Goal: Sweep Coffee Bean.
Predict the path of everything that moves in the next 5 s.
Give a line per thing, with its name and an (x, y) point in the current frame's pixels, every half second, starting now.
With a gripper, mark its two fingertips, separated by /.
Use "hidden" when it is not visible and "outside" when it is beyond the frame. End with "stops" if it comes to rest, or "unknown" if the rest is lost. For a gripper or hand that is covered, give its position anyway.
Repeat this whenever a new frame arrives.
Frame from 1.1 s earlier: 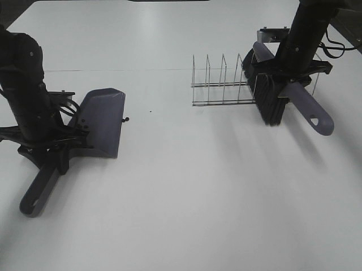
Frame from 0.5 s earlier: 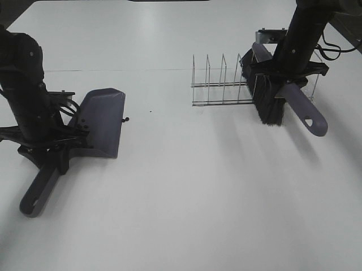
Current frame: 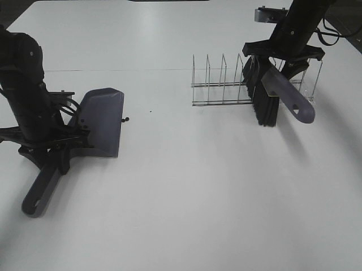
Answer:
pile of coffee beans: (79, 137) (83, 137) (87, 138) stops
left gripper: (44, 171)/(64, 174) (50, 169)/(78, 170) (50, 162)/(85, 162) (18, 134)/(55, 138) outside outside outside outside outside outside outside
right gripper: (260, 78)/(283, 80) (263, 61)/(289, 61) (268, 45)/(297, 46) (297, 55)/(326, 56) (345, 90)/(361, 92) outside outside outside outside outside outside

